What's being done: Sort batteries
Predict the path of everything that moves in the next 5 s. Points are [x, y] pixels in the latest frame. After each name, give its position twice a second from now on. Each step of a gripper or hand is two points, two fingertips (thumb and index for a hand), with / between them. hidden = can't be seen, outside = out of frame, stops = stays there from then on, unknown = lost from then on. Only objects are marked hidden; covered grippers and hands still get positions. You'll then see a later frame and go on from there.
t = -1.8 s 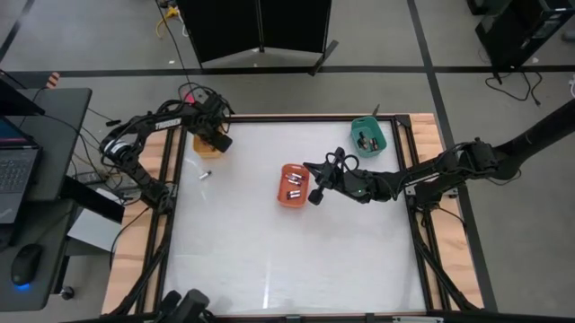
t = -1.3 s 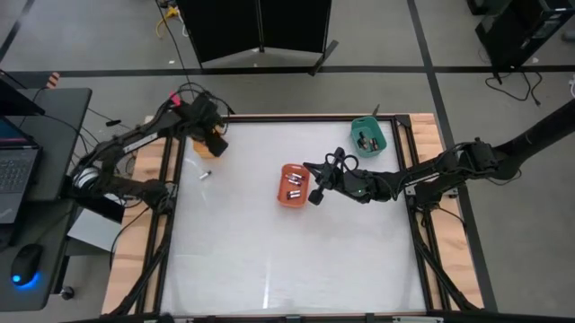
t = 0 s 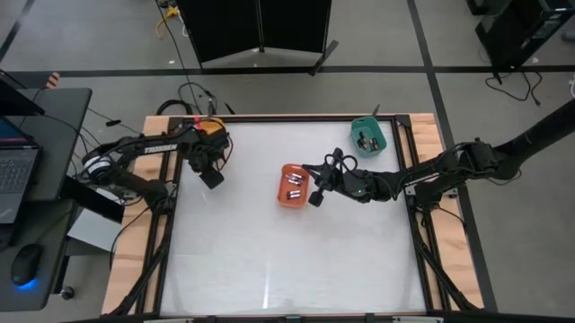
robot's left gripper: [203, 172]/[207, 177] [202, 175]/[206, 180] [214, 170]/[215, 172] [262, 162]/[263, 164] [289, 186]/[288, 188] [287, 180]/[287, 182] [283, 176]/[283, 179] [280, 175]/[279, 180] [284, 171]/[283, 178] [291, 171]/[291, 175] [270, 169]/[270, 172]
robot's right gripper: [302, 167]/[303, 166] [302, 167]/[303, 166] [303, 165]/[303, 165] [314, 176]/[314, 176] [315, 182]/[315, 182] [317, 186]/[317, 185] [318, 186]/[318, 186] [319, 185]/[319, 184] [319, 185]/[319, 184] [316, 186]/[316, 186] [307, 172]/[307, 172]

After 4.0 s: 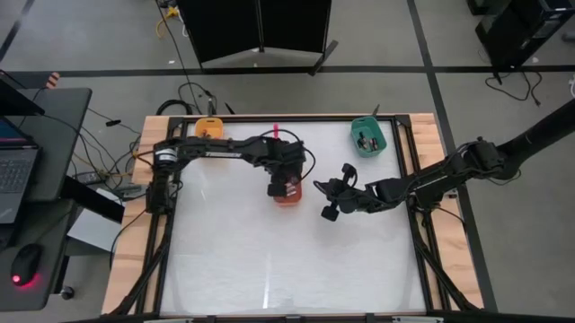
robot's left gripper: [284, 171]/[283, 178] [291, 171]/[291, 175] [270, 169]/[270, 172] [248, 166]/[248, 167] [232, 166]/[232, 167] [222, 164]/[222, 165] [222, 164]/[222, 165] [221, 164]/[222, 164] [221, 163]/[222, 164] stops
robot's right gripper: [319, 185]/[319, 184] [316, 186]/[316, 186] [307, 172]/[307, 172] [328, 172]/[328, 172] [341, 171]/[341, 171] [348, 171]/[348, 171] [360, 172]/[360, 171] [360, 169]/[360, 168] [360, 166]/[360, 165] [362, 160]/[362, 159] [362, 160]/[362, 159]

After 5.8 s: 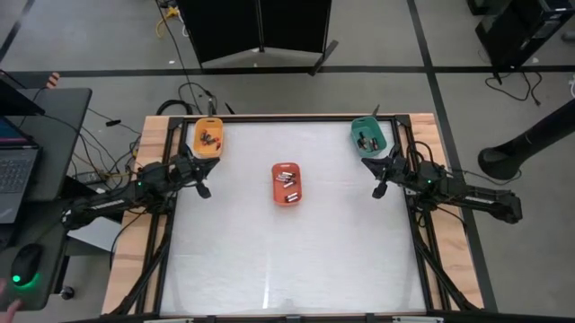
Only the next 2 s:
human hand: [20, 301]/[4, 281] [34, 277]/[20, 254] [40, 269]/[26, 250] [44, 265]/[30, 252] [48, 261]/[33, 254]

